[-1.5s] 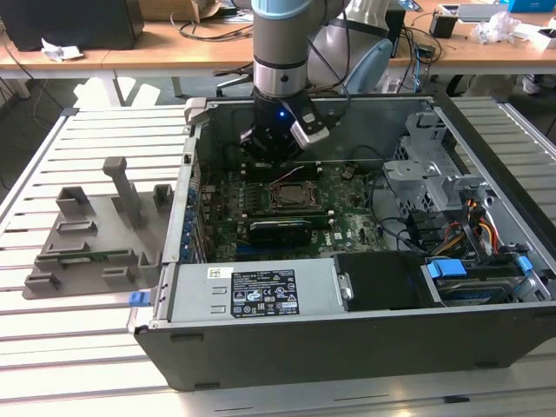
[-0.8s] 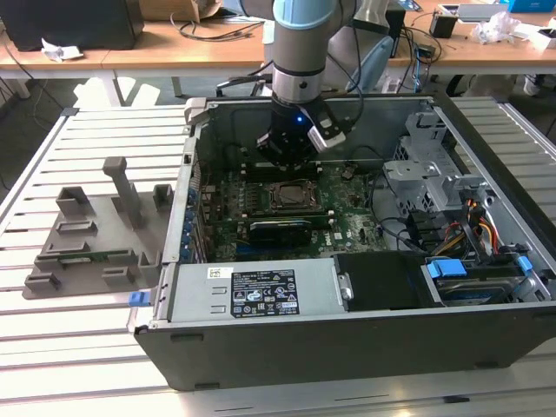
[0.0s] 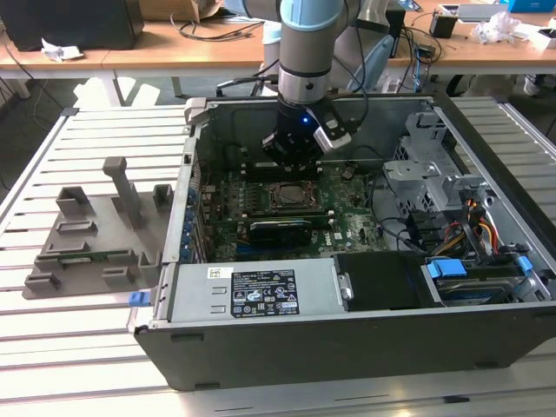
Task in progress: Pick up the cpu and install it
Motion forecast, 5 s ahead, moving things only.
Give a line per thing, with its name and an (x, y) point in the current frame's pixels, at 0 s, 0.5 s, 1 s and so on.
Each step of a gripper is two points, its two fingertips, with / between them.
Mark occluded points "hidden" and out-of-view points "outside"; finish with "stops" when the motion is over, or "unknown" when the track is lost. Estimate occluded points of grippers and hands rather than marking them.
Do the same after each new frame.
gripper: (297, 180)/(297, 180) (300, 180)/(300, 180) (302, 181)/(302, 181) (303, 178)/(303, 178) (304, 183)/(304, 183) (306, 190)/(305, 190) (306, 185)/(306, 185) (307, 179)/(306, 179) (307, 176)/(307, 176) (308, 171)/(307, 171) (308, 167)/(308, 167)

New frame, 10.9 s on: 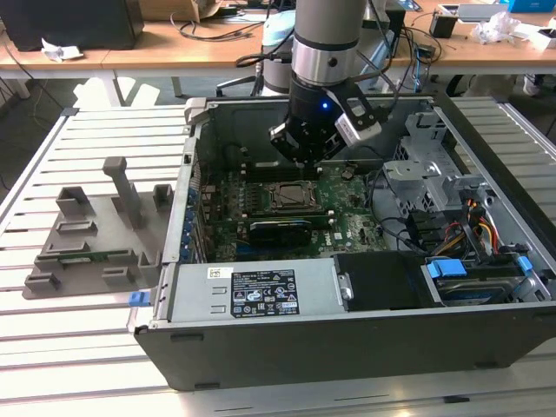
gripper: (310, 176)/(310, 176) (309, 186)/(308, 186) (299, 191)/(299, 191) (294, 197)/(294, 197) (288, 200)/(288, 200) (283, 207)/(282, 207) (281, 211)/(281, 211) (287, 213)/(286, 213) (307, 213)/(307, 213) (316, 211)/(316, 211) (315, 208)/(315, 208)

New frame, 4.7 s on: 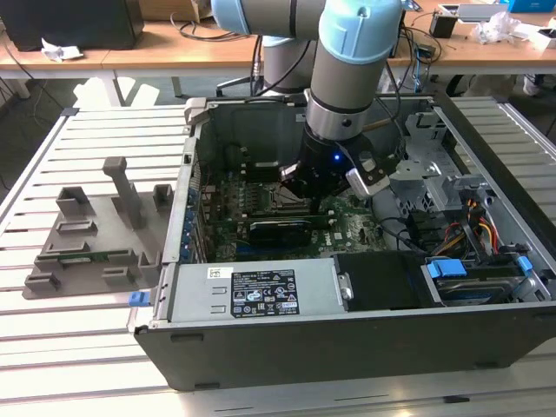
gripper: (316, 209)/(315, 209) (312, 208)/(311, 208) (294, 209)/(294, 209) (277, 211)/(276, 211) stops

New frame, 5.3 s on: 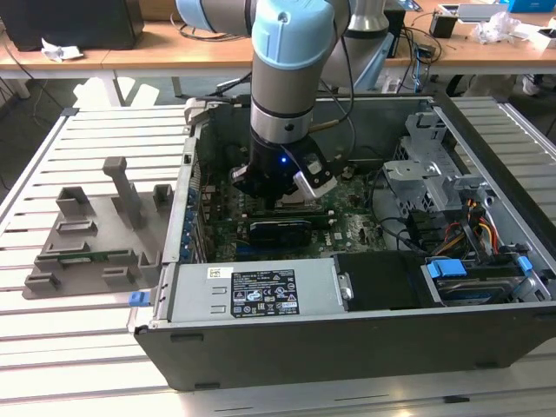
gripper: (273, 209)/(272, 209) (273, 200)/(273, 200) (273, 194)/(273, 194) (276, 188)/(275, 188) (285, 190)/(285, 190) (285, 196)/(285, 196) (285, 201)/(285, 201) (284, 204)/(283, 204) (281, 209)/(280, 209) (274, 211)/(274, 211) (271, 212)/(271, 212)

